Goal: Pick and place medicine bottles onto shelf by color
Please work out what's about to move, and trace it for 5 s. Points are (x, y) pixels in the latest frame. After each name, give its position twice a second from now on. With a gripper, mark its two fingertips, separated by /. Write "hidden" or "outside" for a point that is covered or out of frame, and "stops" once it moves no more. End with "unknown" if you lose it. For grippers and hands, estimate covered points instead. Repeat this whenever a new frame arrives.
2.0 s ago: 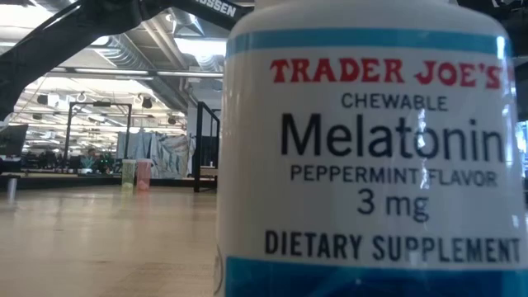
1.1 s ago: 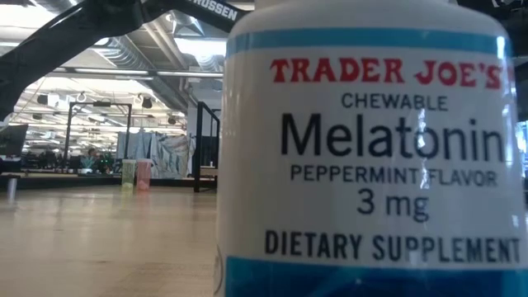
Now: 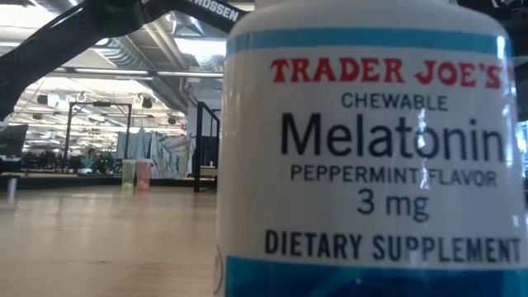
robot's left gripper: (309, 157)/(313, 157) (312, 154)/(316, 155) (309, 157)/(313, 157) (307, 170)/(311, 171) (310, 169)/(314, 170) (315, 163)/(319, 164) (316, 162)/(320, 163) (317, 161)/(321, 162) (318, 161)/(323, 162) (321, 161)/(330, 160) (321, 161)/(330, 160)

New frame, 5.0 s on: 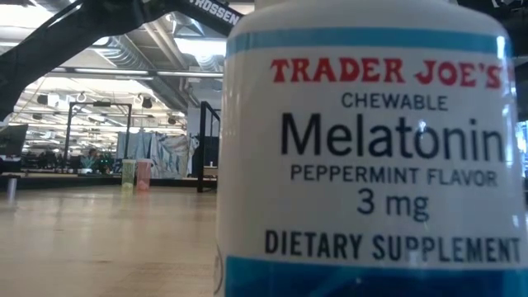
robot's left gripper: (321, 161)/(330, 160) (321, 159)/(331, 159) (322, 160)/(332, 159) (326, 160)/(335, 158) (323, 161)/(332, 159) (326, 168)/(335, 165) (323, 167)/(332, 167) (320, 166)/(329, 167) (329, 158)/(337, 158) (294, 144)/(297, 143) (276, 133)/(277, 131)

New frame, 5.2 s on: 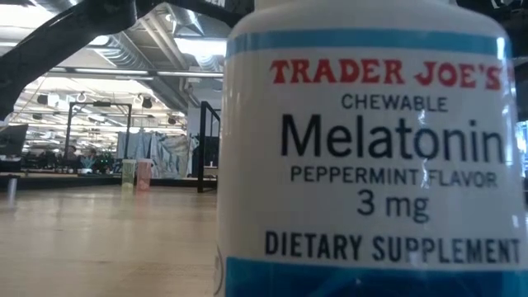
robot's left gripper: (271, 136)/(272, 134) (270, 156)/(270, 155) (269, 160)/(269, 160) (268, 166)/(269, 166) (270, 168)/(272, 168) (274, 167)/(275, 167) (274, 165)/(275, 165) (292, 125)/(293, 123) (300, 99)/(301, 96) (298, 86)/(299, 84) (293, 104)/(296, 103)

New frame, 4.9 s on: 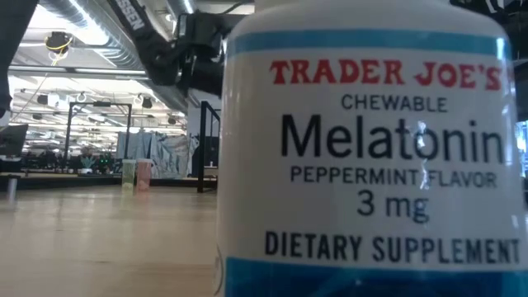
robot's left gripper: (291, 100)/(294, 99) (292, 113)/(297, 112) (287, 128)/(293, 127) (282, 138)/(287, 137) (282, 144)/(287, 143) (281, 142)/(286, 141) (283, 142)/(288, 141) (283, 142)/(288, 141) (282, 128)/(287, 128) (280, 139)/(286, 138) (282, 141)/(288, 141)

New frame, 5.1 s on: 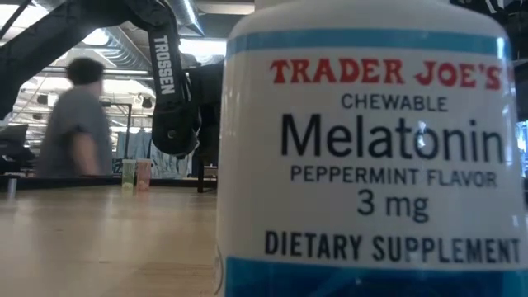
robot's left gripper: (281, 141)/(287, 141) (281, 151)/(287, 150) (278, 151)/(287, 151) (278, 149)/(288, 149) (275, 147)/(285, 147) (276, 147)/(286, 147) (272, 146)/(288, 147) (275, 135)/(292, 135) (275, 130)/(292, 131) (277, 116)/(294, 118) (272, 86)/(289, 92)

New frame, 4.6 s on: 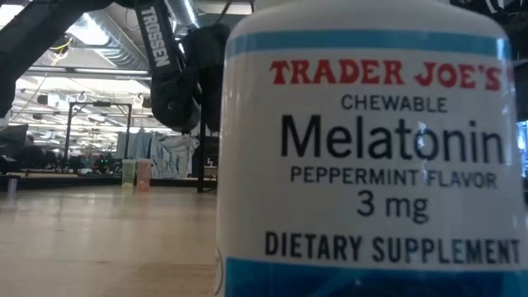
robot's left gripper: (278, 109)/(295, 111) (270, 88)/(286, 95) (262, 130)/(274, 131) (272, 141)/(279, 139) (280, 142)/(280, 142) (282, 157)/(282, 157) stops
robot's right gripper: (378, 56)/(387, 56) (378, 56)/(387, 56) (378, 56)/(387, 56) (378, 56)/(387, 56) (378, 56)/(387, 56) (378, 58)/(386, 57) (378, 58)/(386, 57) (377, 55)/(386, 58) (372, 43)/(373, 51) (374, 40)/(371, 49) (371, 61)/(361, 72)

